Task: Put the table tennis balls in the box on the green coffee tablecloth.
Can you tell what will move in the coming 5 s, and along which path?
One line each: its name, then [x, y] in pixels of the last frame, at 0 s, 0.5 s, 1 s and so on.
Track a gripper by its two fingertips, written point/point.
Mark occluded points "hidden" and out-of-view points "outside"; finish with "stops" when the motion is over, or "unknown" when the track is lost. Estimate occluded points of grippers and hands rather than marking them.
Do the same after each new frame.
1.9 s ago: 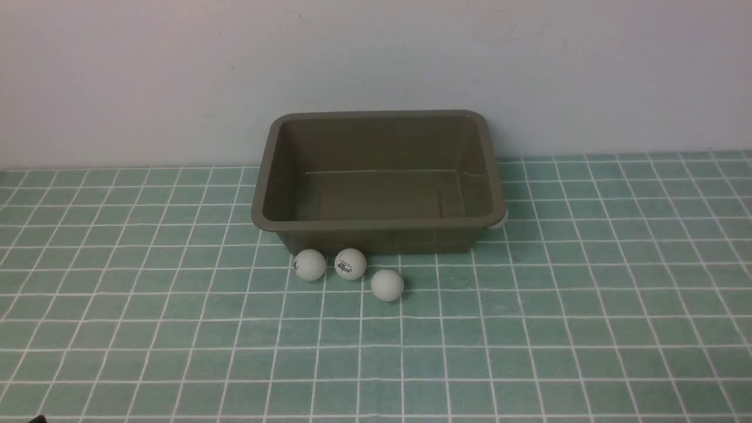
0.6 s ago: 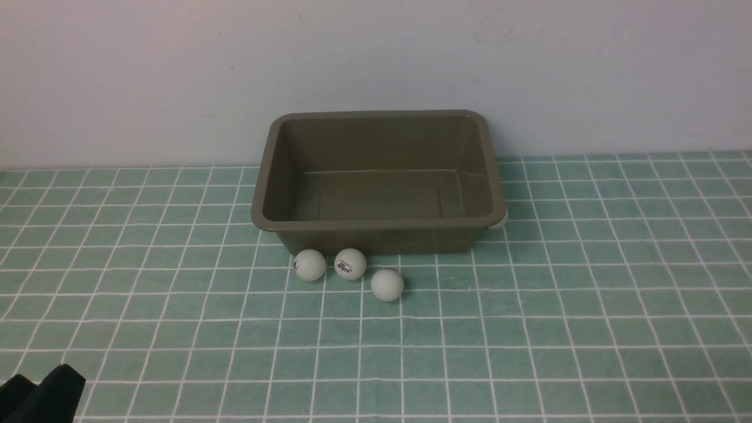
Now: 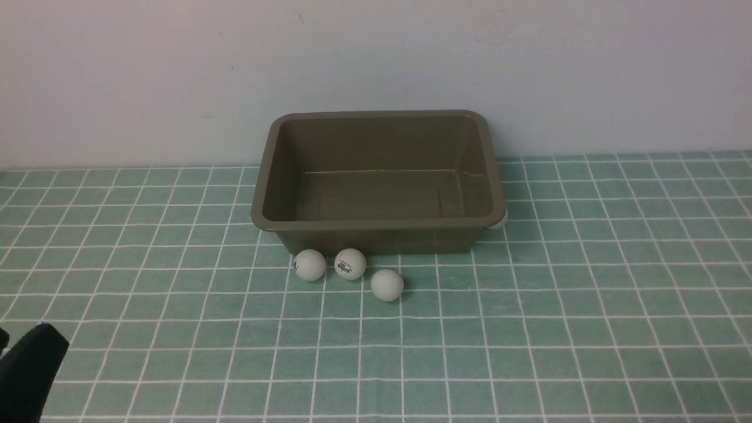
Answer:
robot's left gripper: [0, 339]/[49, 346] [56, 338]/[103, 347] [63, 333]/[110, 345] [64, 330]/[112, 344] [89, 349]/[135, 367] stops
robot's right gripper: outside outside outside outside outside outside [707, 195]/[726, 182] [670, 223]/[689, 193] outside outside outside

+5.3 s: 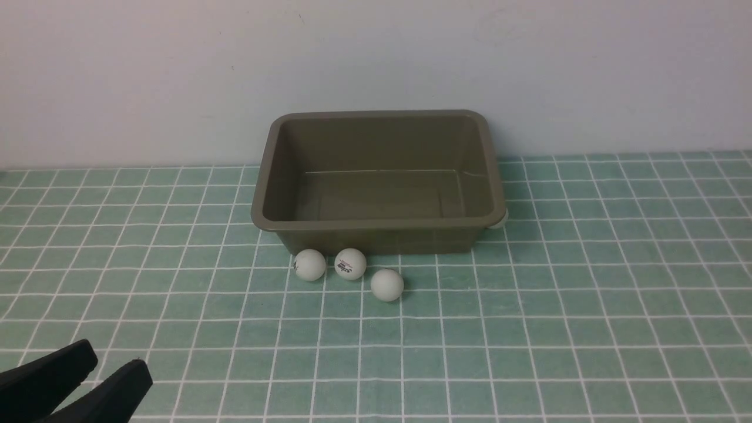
white table tennis ball: [492, 214] [492, 214] [492, 214] [492, 214] [492, 214] [492, 214] [492, 214] [492, 214] [492, 214] [491, 195] [489, 171]
white table tennis ball: hidden hidden hidden hidden hidden [236, 198] [196, 208] [171, 219] [161, 231] [158, 237] [157, 240]
robot's left gripper: [94, 352]/[140, 372] [104, 361]/[149, 382] [104, 361]/[149, 383] [106, 362]/[150, 385] stops
robot's right gripper: outside [685, 184]/[704, 178] [628, 170]/[644, 167] [579, 203]/[591, 185] [528, 206]/[542, 188] [501, 222]/[517, 201] [498, 217]/[512, 194] [492, 225]/[504, 199] [488, 224]/[500, 204] [498, 213]/[512, 195] [509, 139]/[527, 119]

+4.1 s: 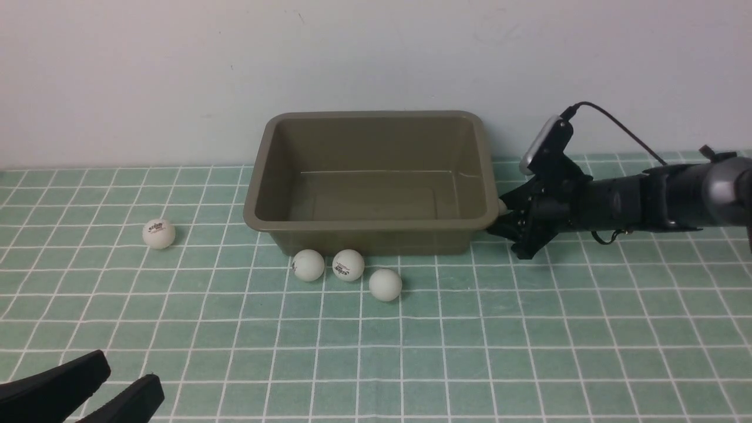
white table tennis ball: [492, 214] [490, 190] [488, 166] [482, 155] [462, 193] [372, 213] [313, 208] stops
robot's left gripper: [108, 365]/[153, 388] [108, 365]/[153, 388] [108, 365]/[153, 388] [108, 364]/[152, 387] [108, 364]/[152, 387] [51, 297]/[100, 302] [181, 305]/[216, 327] [24, 214]/[75, 229] [72, 223]/[110, 240] [93, 203]/[130, 223] [131, 213]/[163, 231]
robot's right gripper: [487, 221]/[499, 203] [503, 206]/[518, 188] [504, 129]/[522, 109] [476, 165]/[490, 151] [451, 181]/[471, 160] [457, 97]/[491, 65] [455, 93]/[485, 56] [443, 121]/[467, 89] [438, 124]/[461, 92] stops

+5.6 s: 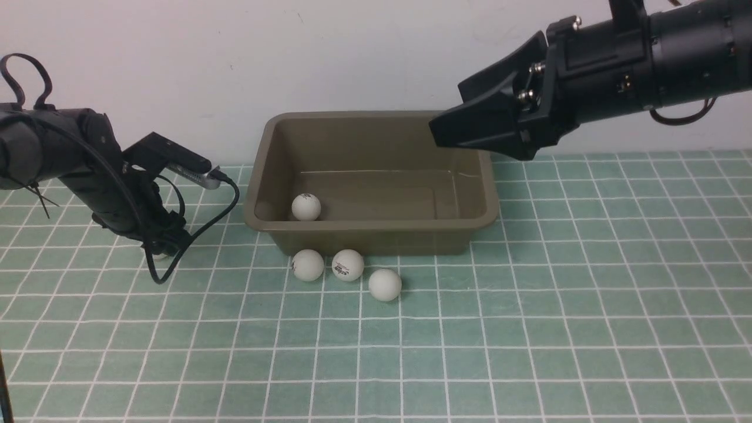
white table tennis ball: [156, 243] hidden hidden [327, 152] [323, 219] [334, 214] [341, 213] [344, 215] [348, 216] [343, 222] [350, 215]
robot's left gripper: [147, 226]/[175, 242] [151, 191]/[173, 205] [304, 137]/[322, 153] [323, 128]/[349, 149] [205, 152]/[233, 169] [155, 155]/[183, 163] [205, 191]/[229, 199] [274, 200]/[290, 213] [199, 182]/[215, 205] [213, 254]/[232, 271] [248, 240]/[278, 268]
robot's right gripper: [437, 126]/[459, 95] [433, 117]/[456, 90] [431, 111]/[455, 85] [431, 112]/[454, 87] [432, 115]/[456, 88] [448, 124]/[471, 89] [396, 225]/[425, 184] [387, 237]/[422, 198] [387, 239]/[422, 200] [382, 233]/[419, 196] [365, 224]/[406, 197]

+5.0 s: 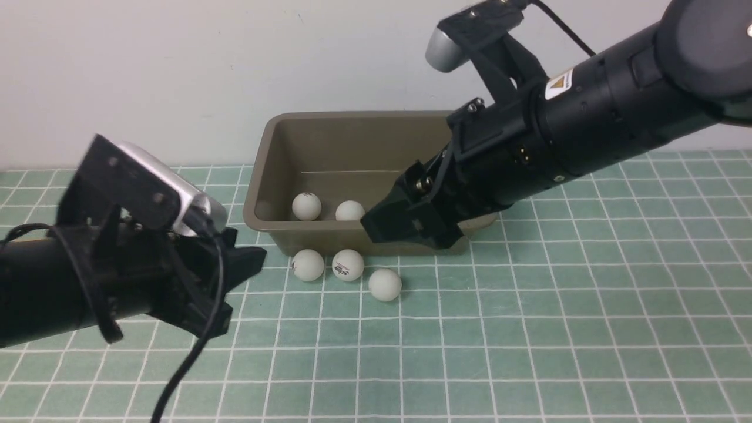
white table tennis ball: [350, 215] [362, 214] [364, 215] stops
white table tennis ball: [385, 284] [385, 284] hidden hidden hidden hidden hidden [381, 290] [369, 285] [350, 286] [340, 289]
robot's left gripper: [248, 240]/[278, 268] [215, 285]/[248, 313] [156, 301]/[195, 325] [154, 296]/[193, 319] [153, 294]/[193, 317] [153, 292]/[193, 316] [153, 288]/[193, 311] stops
robot's right gripper: [365, 224]/[406, 197] [346, 274]/[387, 255] [341, 267]/[378, 253] [375, 276]/[403, 257] [377, 289]/[408, 266] [369, 286]/[401, 266] [364, 288]/[397, 270] [369, 291]/[393, 278] [378, 284]/[383, 282] [375, 297]/[391, 288] [449, 182]/[470, 166]

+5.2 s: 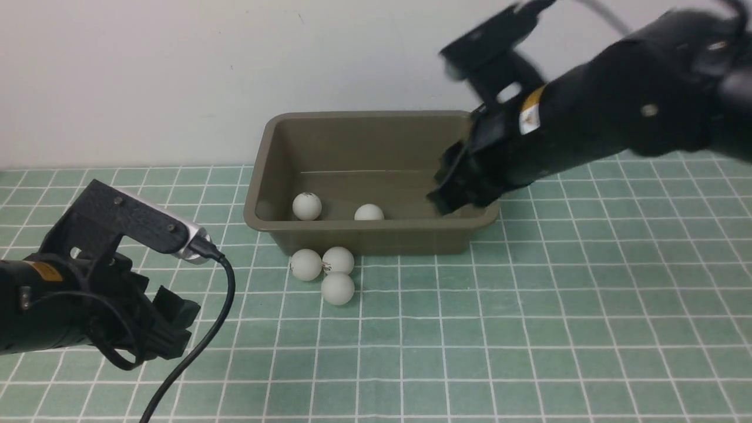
white table tennis ball: [337, 289] [337, 289] [337, 289] hidden hidden hidden hidden [418, 244] [401, 174] hidden [341, 186]
robot's left gripper: [162, 284]/[203, 304] [244, 254]/[278, 270] [278, 282]/[311, 293] [320, 282]/[351, 292] [325, 279]/[356, 286] [324, 284]/[355, 291] [336, 293]/[360, 298] [398, 284]/[421, 297] [336, 173]/[358, 190] [298, 139]/[337, 159] [247, 140]/[278, 154]
robot's right gripper: [553, 114]/[580, 97] [657, 42]/[695, 26] [661, 55]/[698, 40] [662, 56]/[699, 41] [662, 56]/[700, 40] [663, 56]/[700, 40] [663, 51]/[700, 35] [664, 44]/[702, 27] [674, 60]/[711, 43] [665, 69]/[702, 54] [665, 69]/[701, 53]

